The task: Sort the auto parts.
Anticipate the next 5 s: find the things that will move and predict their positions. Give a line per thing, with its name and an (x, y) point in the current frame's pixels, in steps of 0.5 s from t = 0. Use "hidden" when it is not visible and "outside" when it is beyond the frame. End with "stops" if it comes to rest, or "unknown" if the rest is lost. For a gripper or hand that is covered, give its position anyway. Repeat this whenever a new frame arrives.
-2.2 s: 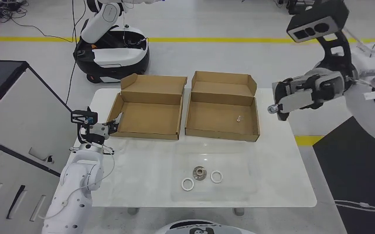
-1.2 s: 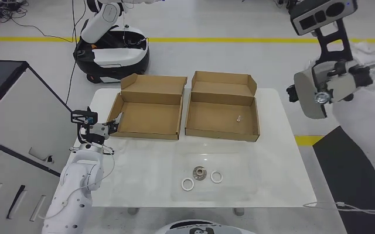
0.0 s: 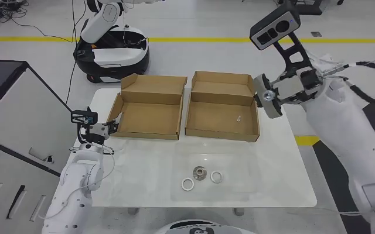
small silver bolt: (269, 95) (309, 80) (294, 86) (300, 87) (304, 87) (287, 83) (240, 76) (237, 68) (230, 67) (225, 90) hidden
robot's right gripper: (271, 95) (303, 84) (294, 88) (293, 91) (300, 91) (299, 91) (245, 83) (248, 66) (237, 63) (230, 87) (230, 99)

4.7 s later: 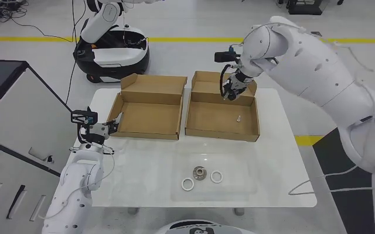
small silver bolt: (224, 98) hidden hidden hidden hidden hidden (230, 123) stops
robot's right gripper: (229, 94) (234, 102) (233, 106) (230, 115) (231, 119) (230, 121) (231, 119) (229, 105) (226, 94) (237, 92) (265, 102)

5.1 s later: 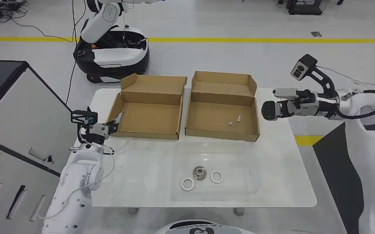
robot's left gripper: (104, 113) (104, 113) (107, 108) (144, 102) (179, 122) (189, 131) (191, 133) (213, 151) (216, 163) (218, 171) (217, 175)
robot's right gripper: (271, 104) (282, 110) stops

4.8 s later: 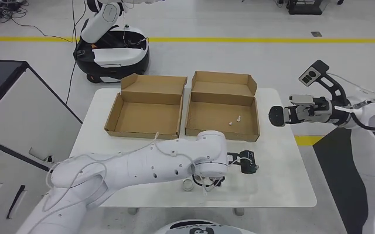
robot's left gripper: (218, 173) (217, 173) (217, 173) (219, 174) (216, 172) (215, 173) (215, 174) (214, 174) (218, 164) (212, 149) (211, 152)

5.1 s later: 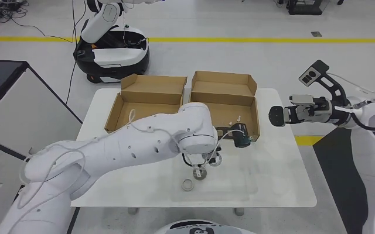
white ring: (214, 159) (211, 159) (204, 151) (196, 143) (189, 135) (132, 113) (139, 111) (157, 112) (152, 110) (146, 107) (138, 107)
robot's left gripper: (213, 153) (207, 153) (202, 146) (203, 141) (189, 128) (142, 110) (142, 103) (155, 107) (124, 99) (152, 103) (145, 103)

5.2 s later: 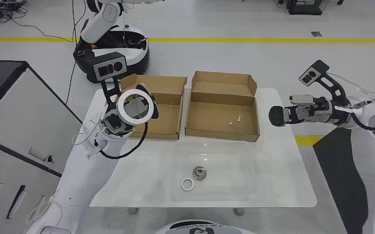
white ring: (135, 106) (135, 106) (172, 91) (175, 88) (175, 89) (169, 93) (164, 98) (159, 109) (159, 111) (159, 113) (159, 115)
robot's left gripper: (144, 103) (145, 103) (171, 92) (172, 90) (170, 87) (161, 93) (160, 95) (155, 107) (159, 111) stops

